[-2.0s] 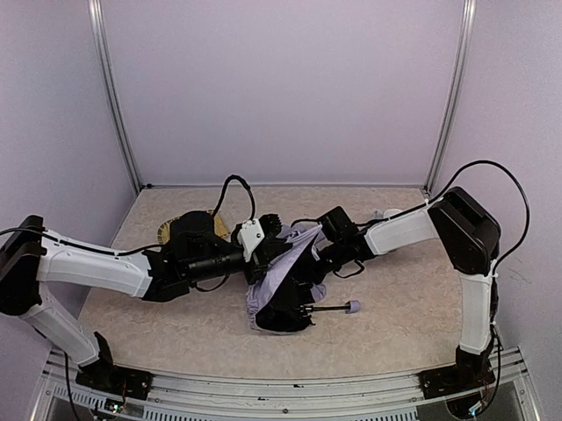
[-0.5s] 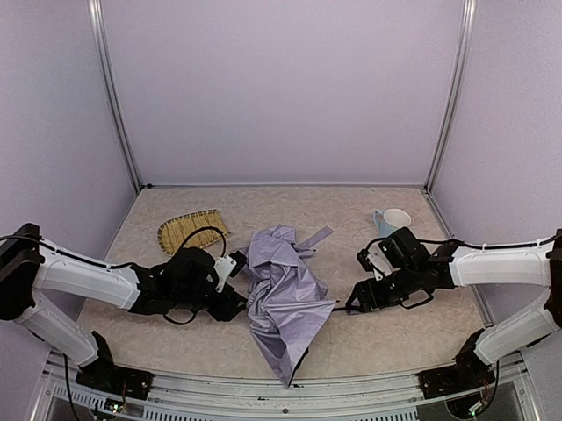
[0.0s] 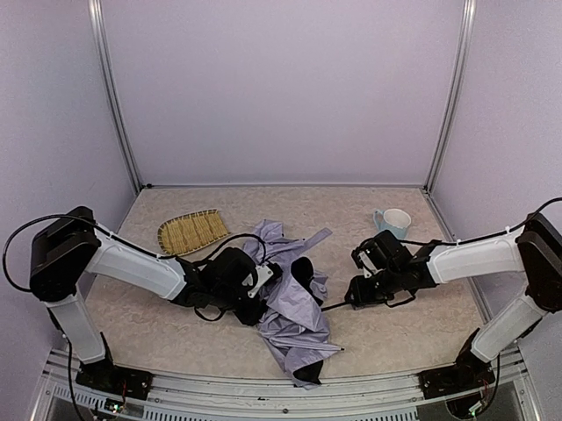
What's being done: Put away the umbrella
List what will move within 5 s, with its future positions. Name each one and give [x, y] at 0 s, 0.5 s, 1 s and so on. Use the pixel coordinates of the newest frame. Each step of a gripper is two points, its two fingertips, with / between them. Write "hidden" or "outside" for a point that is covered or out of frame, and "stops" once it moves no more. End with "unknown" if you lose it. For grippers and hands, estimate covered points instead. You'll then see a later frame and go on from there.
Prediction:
lavender folding umbrella: [293, 303] [294, 300] [293, 291] [295, 284] [294, 281] [295, 271] [292, 270] [287, 282] [279, 290] [265, 294] [255, 294]
robot's left gripper: [261, 302]/[274, 315] [264, 303]/[274, 313] [255, 282]/[271, 299] [243, 259]/[268, 281] [235, 271]/[254, 284] [258, 276]/[275, 288] [260, 271]/[276, 285] [244, 277]/[264, 296] [228, 273]/[254, 293] [203, 250]/[234, 265] [200, 258]/[230, 271]
robot's right gripper: [343, 301]/[354, 300] [335, 291]/[349, 289] [336, 303]/[361, 297] [347, 286]/[373, 283] [351, 292]/[366, 291] [347, 288]/[356, 287] [343, 278]/[352, 276] [330, 321]/[358, 303] [301, 270]/[325, 244] [270, 285]/[281, 255] [267, 305]/[274, 275]

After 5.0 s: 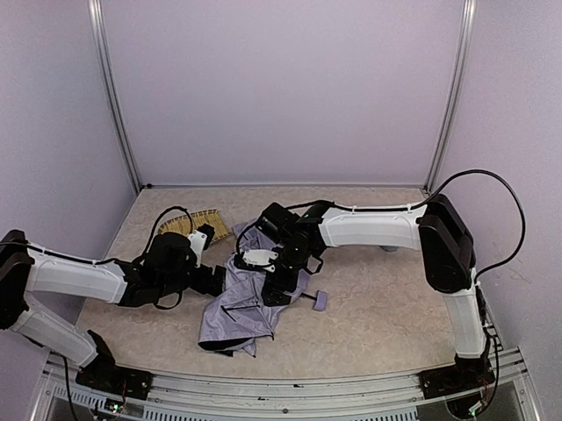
lavender folding umbrella: [255, 294] [268, 292] [275, 296] [303, 298] [306, 300] [300, 299] [268, 247] [264, 201] [286, 253] [282, 238] [249, 189]
robot's left gripper: [200, 258]/[230, 271] [206, 263]/[234, 277] [201, 267]/[229, 282] [191, 250]/[220, 260] [191, 248]/[220, 258] [191, 248]/[221, 258] [177, 235]/[209, 243] [141, 208]/[176, 208] [156, 214]/[190, 219] [164, 212]/[199, 220] [136, 188]/[172, 190]
robot's right gripper: [267, 305]/[274, 275] [259, 273]/[266, 237] [269, 300]/[277, 274] [296, 303]/[308, 273] [290, 297]/[306, 270] [290, 295]/[296, 286] [263, 246]/[265, 242] [279, 178]/[283, 173] [297, 266]/[300, 262] [274, 212]/[278, 207] [265, 131]/[270, 124]

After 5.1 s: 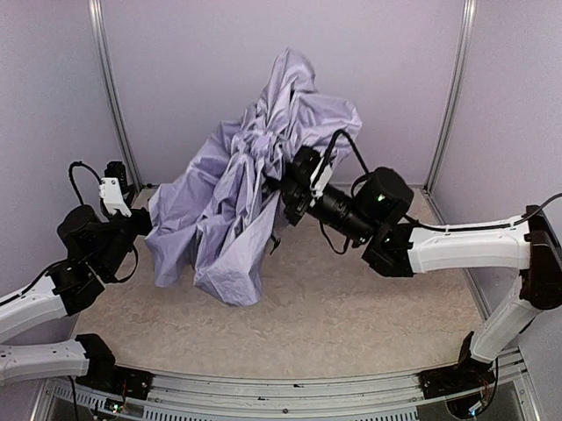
lavender folding umbrella: [246, 184] [269, 272] [277, 303] [279, 302] [282, 302] [282, 302] [282, 302] [282, 302] [283, 303] [292, 308] [292, 299]
robot's left gripper: [136, 187]/[172, 189] [242, 260]/[265, 281] [232, 247]/[255, 262] [237, 266]/[258, 280] [217, 244]/[243, 257] [212, 240]/[233, 256] [256, 318]/[258, 361] [251, 326]/[250, 355] [249, 334]/[249, 335] [284, 279]/[284, 279] [271, 258]/[271, 258]
robot's right gripper: [258, 169]/[262, 162] [276, 291]/[279, 285] [264, 269]/[283, 238] [319, 296]/[347, 285] [302, 262]/[331, 242] [281, 297]/[295, 271] [276, 301]/[286, 281] [263, 261]/[276, 237] [268, 298]/[278, 277] [258, 315]/[262, 298] [273, 267]/[283, 251]

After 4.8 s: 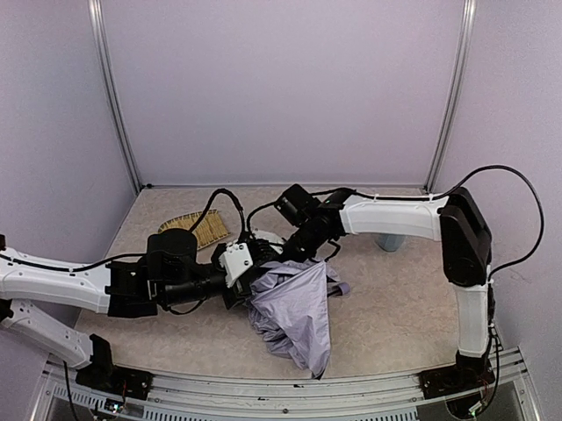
lavender folding umbrella: [292, 303] [291, 291] [298, 288] [302, 289] [298, 289] [298, 289] [300, 290] [299, 288] [297, 285] [297, 283] [298, 279]
robot's left gripper: [274, 266]/[274, 266] [261, 240]/[261, 240] [276, 255]/[276, 255] [266, 262]/[267, 262] [264, 259]/[264, 259] [266, 262]/[267, 262] [278, 276]/[278, 276] [280, 289]/[282, 295] [237, 248]/[252, 262] [282, 297]/[283, 331] [291, 299]/[291, 316]
robot's right gripper: [260, 292]/[268, 273] [266, 299]/[272, 289] [289, 294]/[298, 290] [313, 264]/[329, 259] [326, 260]/[341, 238] [300, 338]/[299, 316] [270, 273]/[270, 273] [302, 285]/[302, 284] [297, 288]/[297, 288] [292, 288]/[292, 288] [304, 278]/[312, 275]

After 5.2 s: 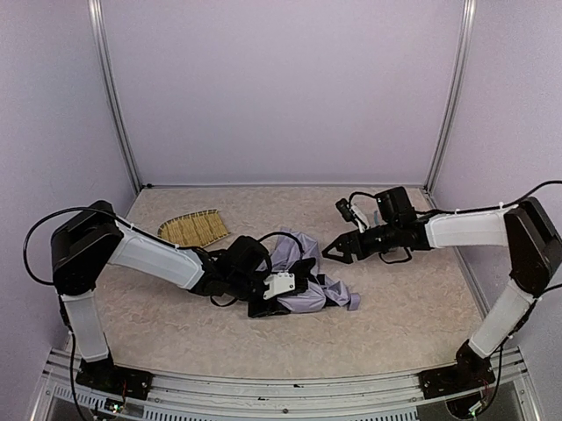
lavender folding umbrella: [299, 278] [299, 278] [299, 278] [295, 276] [297, 240] [302, 203] [302, 190] [301, 176] [311, 173] [321, 191] [321, 225]
robot's left gripper: [287, 298]/[287, 312] [286, 299]/[286, 311] [287, 301]/[286, 312] [275, 291]/[275, 309] [227, 219]/[237, 243] [233, 237]/[241, 264] [269, 249]/[277, 280] [293, 257]/[297, 269] [280, 249]/[280, 250] [286, 226]/[286, 226] [274, 225]/[274, 225]
robot's right gripper: [323, 254]/[336, 249] [314, 321]/[318, 282] [303, 313]/[303, 279] [297, 303]/[297, 295] [306, 265]/[307, 256] [331, 170]/[333, 162] [331, 164]/[333, 156] [328, 165]/[330, 157] [338, 169]/[341, 161] [317, 239]/[317, 228] [336, 243]/[338, 232]

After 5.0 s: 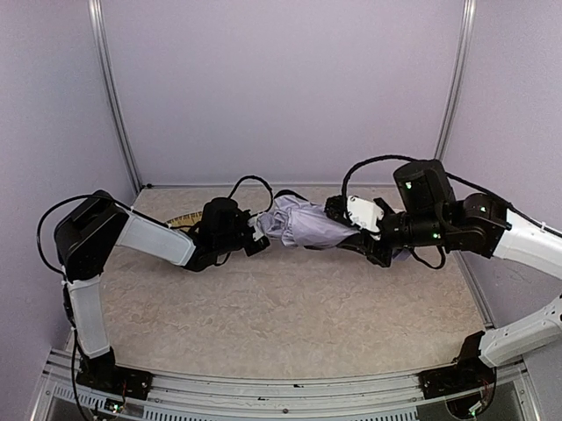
lavender folding umbrella: [321, 226] [300, 271] [282, 307] [281, 309] [279, 311] [278, 312] [282, 313] [287, 314] [287, 314] [289, 314] [284, 314]
robot's left gripper: [274, 225]/[274, 225] [281, 247]/[281, 247] [277, 230]/[279, 240] [222, 178]/[241, 194] [232, 274]/[250, 290] [242, 303]/[253, 312] [271, 307]/[271, 307] [272, 283]/[278, 291] [236, 257]/[253, 268] [240, 319]/[247, 325] [261, 308]/[261, 308]
robot's right gripper: [336, 243]/[338, 232] [301, 322]/[300, 312] [285, 344]/[284, 335] [284, 346]/[283, 338] [284, 345]/[283, 336] [281, 345]/[280, 336] [281, 346]/[281, 337] [286, 345]/[287, 338] [286, 343]/[288, 336] [287, 343]/[288, 335] [281, 343]/[281, 335]

